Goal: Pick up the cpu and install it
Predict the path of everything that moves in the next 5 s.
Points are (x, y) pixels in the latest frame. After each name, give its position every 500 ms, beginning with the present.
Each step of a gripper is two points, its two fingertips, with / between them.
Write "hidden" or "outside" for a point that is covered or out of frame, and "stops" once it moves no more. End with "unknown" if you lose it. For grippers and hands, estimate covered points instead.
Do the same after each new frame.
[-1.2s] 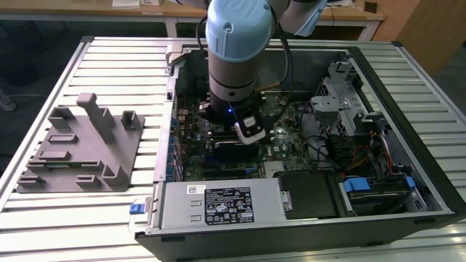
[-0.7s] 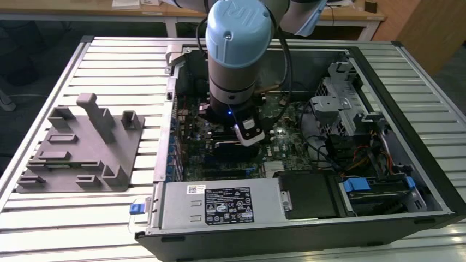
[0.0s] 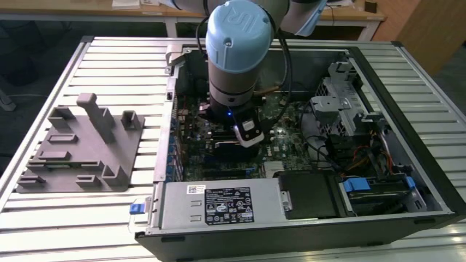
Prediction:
gripper: (226, 126)/(226, 126) (226, 125)/(226, 125) (226, 125)/(226, 125) (226, 125)/(226, 125) (226, 125)/(226, 125) (226, 125)/(226, 125) (226, 123)/(226, 123) (226, 118)/(226, 118) (227, 114)/(226, 114) (229, 117)/(228, 116) (233, 117)/(232, 117)

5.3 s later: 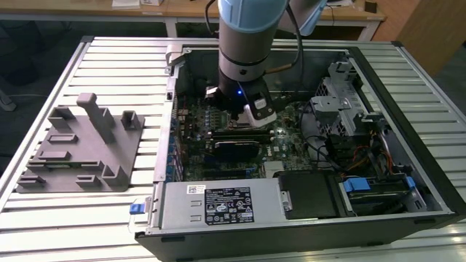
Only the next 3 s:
gripper: (234, 116)/(234, 116) (237, 114)/(237, 114) (242, 113)/(241, 113) (246, 113)/(246, 113) (250, 113)/(250, 113) stops

